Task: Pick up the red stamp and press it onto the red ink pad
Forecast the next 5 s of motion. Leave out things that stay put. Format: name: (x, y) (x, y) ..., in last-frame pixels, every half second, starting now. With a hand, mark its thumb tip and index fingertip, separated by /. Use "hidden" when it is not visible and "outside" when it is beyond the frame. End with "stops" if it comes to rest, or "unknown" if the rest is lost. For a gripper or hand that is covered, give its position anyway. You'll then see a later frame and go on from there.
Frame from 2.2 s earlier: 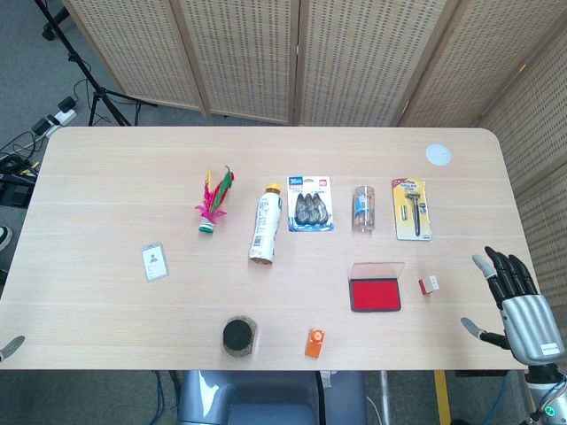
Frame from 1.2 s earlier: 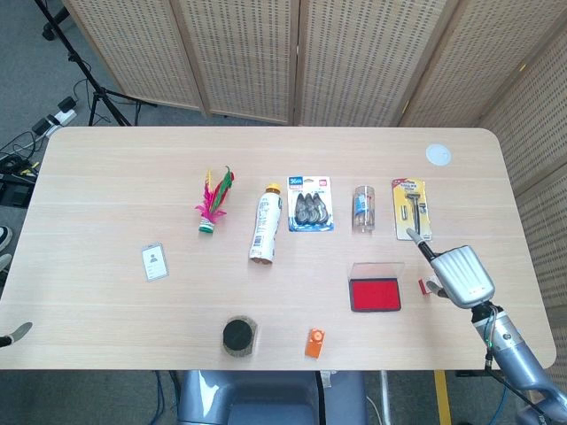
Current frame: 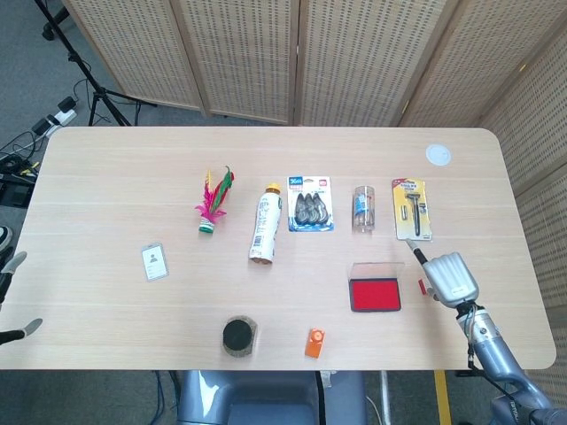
right robot hand: (428, 289)/(408, 240) (430, 291)/(409, 243) (436, 291)/(416, 243) (437, 286)/(418, 238) (438, 286)/(418, 236) (438, 290)/(422, 246) (442, 292)/(436, 259) (441, 289)/(441, 266) (438, 286)/(439, 268) stops

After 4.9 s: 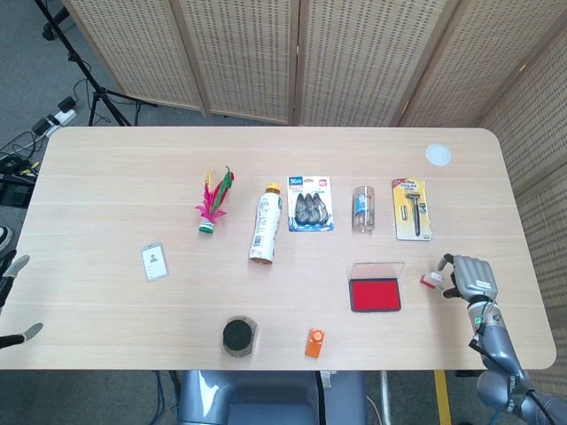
red and white stamp: (432, 281) (432, 281) (432, 281) (431, 280) (429, 279) (423, 278) (396, 281) (369, 284) (368, 289) (373, 296) (372, 296)
right robot hand: (437, 285)/(439, 270) (436, 285)/(439, 270) (434, 283)/(438, 272) (434, 283)/(437, 273) (432, 282)/(434, 273) (427, 282)/(427, 273) (400, 285)/(398, 277) (371, 288)/(368, 279) (369, 294)/(365, 283) (374, 300)/(370, 290) (374, 300)/(371, 290)

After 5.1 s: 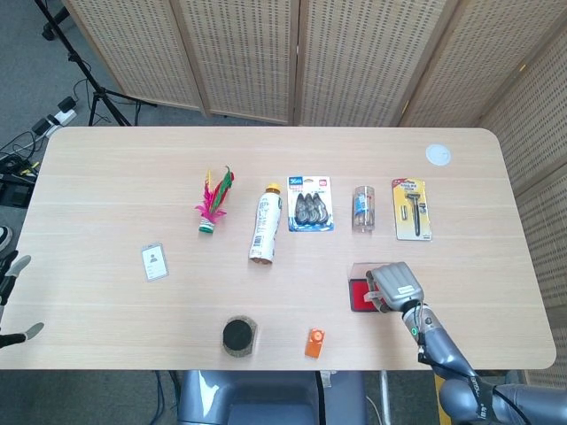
red and white stamp: (372, 296) (371, 296) (372, 297) (373, 297) (373, 294) (399, 279) (408, 278) stops
right robot hand: (374, 300)/(371, 290) (373, 300)/(370, 291) (373, 302)/(371, 293) (374, 302)/(372, 293) (374, 298)/(372, 290) (401, 283)/(400, 274) (410, 282)/(409, 273) stops

